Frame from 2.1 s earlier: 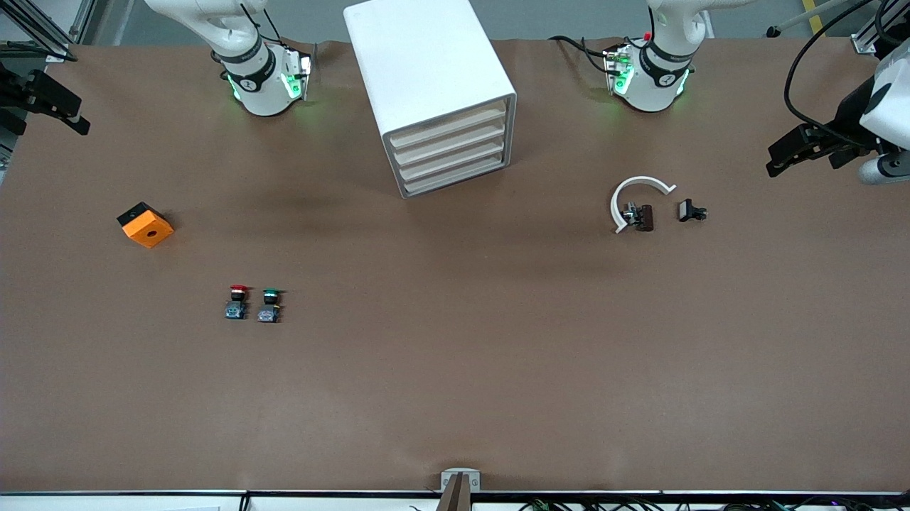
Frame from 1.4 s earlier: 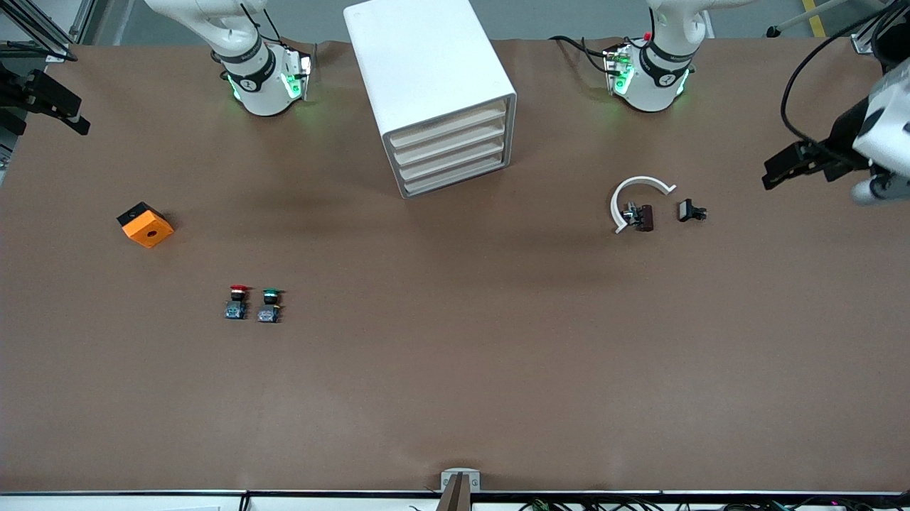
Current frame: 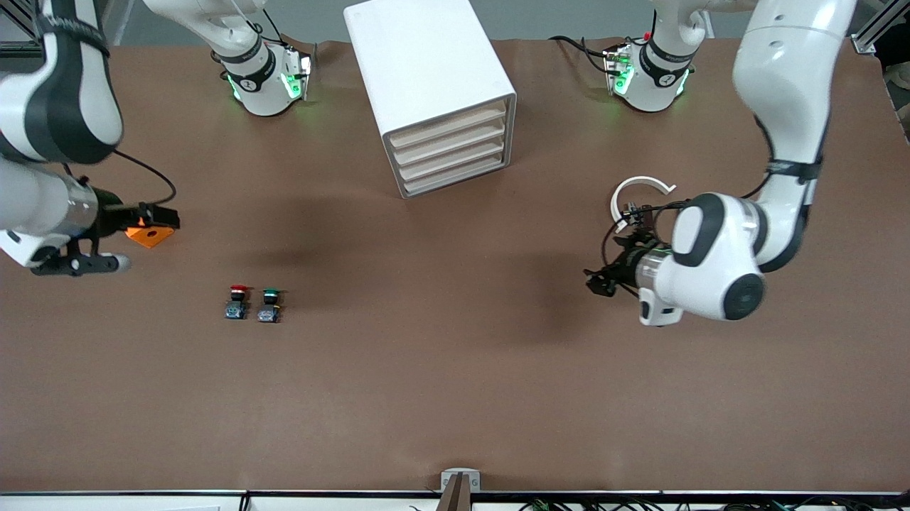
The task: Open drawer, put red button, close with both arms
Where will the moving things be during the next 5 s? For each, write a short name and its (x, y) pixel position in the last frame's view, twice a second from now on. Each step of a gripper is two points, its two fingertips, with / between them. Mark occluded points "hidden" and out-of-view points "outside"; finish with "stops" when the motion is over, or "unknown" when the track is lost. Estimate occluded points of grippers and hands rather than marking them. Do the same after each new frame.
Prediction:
red push button: (236, 302) (236, 302) (236, 302) (236, 302) (236, 302) (236, 302) (234, 301) (226, 292) (218, 272) (231, 244) (277, 213)
white drawer: (434, 104) (434, 104) (434, 104) (434, 104) (434, 104) (434, 104) (438, 113) (453, 148) (458, 160) stops
robot's left gripper: (589, 272)/(616, 242) (542, 255)/(553, 217) (497, 209)/(500, 174) (474, 178)/(469, 150) (464, 159)/(458, 139) (458, 148)/(455, 138) (457, 147)/(455, 143) (480, 193)/(478, 189) (490, 214)/(487, 201) (536, 265)/(529, 231) (603, 287)/(607, 243)
robot's right gripper: (126, 224)/(175, 222) (160, 268)/(204, 267) (191, 293)/(229, 293) (206, 307)/(244, 309) (214, 311)/(250, 313) (223, 311)/(243, 313) (223, 313)/(239, 314) (214, 303)/(231, 304) (206, 283)/(225, 283) (215, 261)/(235, 264) (246, 233)/(266, 238)

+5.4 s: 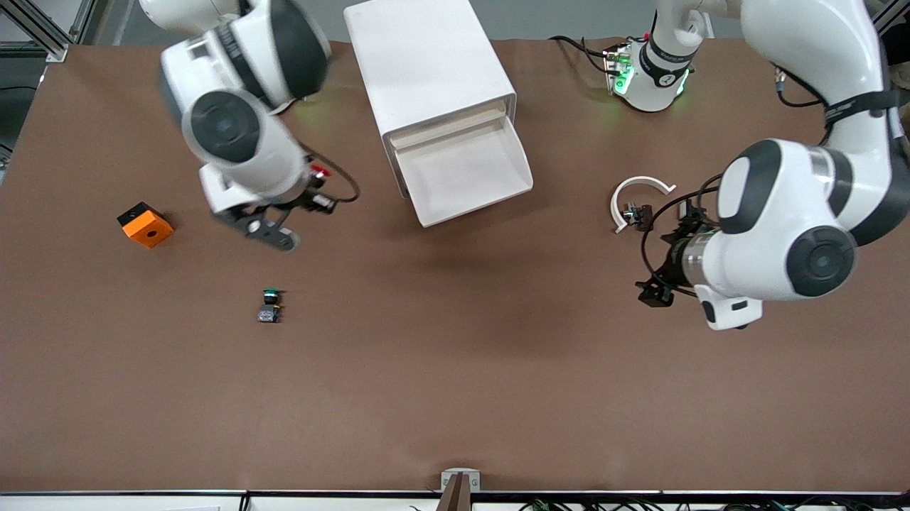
red push button: (316, 186) (415, 147) (453, 153) (457, 161) (461, 169) (463, 175) (461, 177) (460, 177) (459, 177) hidden hidden
white drawer: (458, 160) (458, 160) (458, 160) (458, 160) (458, 160) (458, 160) (458, 160) (458, 160) (458, 160) (449, 140) (438, 113)
robot's left gripper: (641, 284)/(665, 242) (679, 267)/(719, 235) (682, 258)/(728, 235) (652, 249)/(696, 231) (610, 250)/(653, 238) (574, 250)/(616, 242) (553, 254)/(594, 247) (514, 250)/(554, 243) (482, 235)/(520, 224) (453, 205)/(489, 193) (436, 174)/(470, 160)
robot's right gripper: (300, 194)/(320, 203) (401, 145)/(416, 159) (432, 152)/(443, 168) (435, 166)/(444, 182) (446, 170)/(455, 185) (448, 172)/(456, 187) (446, 170)/(458, 190) (442, 158)/(463, 192) (375, 126)/(406, 163) (252, 117)/(295, 146) (155, 126)/(205, 142)

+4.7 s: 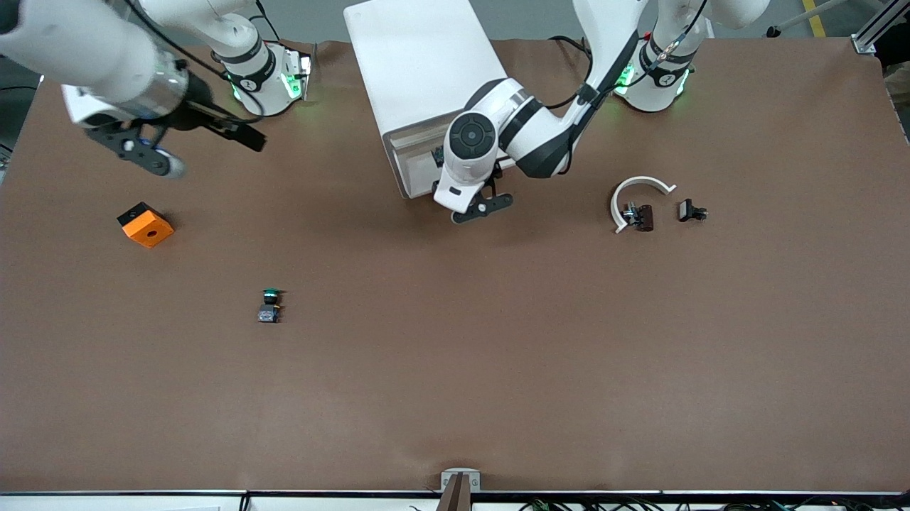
white drawer: (445, 132) (436, 109) stops
robot's left gripper: (447, 193)/(482, 181) (433, 169)/(467, 155) (430, 165)/(464, 150) (470, 229)/(503, 208) (581, 288)/(612, 258) (711, 286)/(752, 261) (794, 239)/(851, 225) (796, 197)/(860, 188) (777, 169)/(839, 162) (764, 159)/(825, 154) (753, 159)/(814, 156)
robot's right gripper: (213, 120)/(259, 144) (132, 132)/(183, 145) (98, 146)/(148, 151) (80, 139)/(132, 142) (71, 127)/(124, 128) (35, 108)/(94, 110) stops

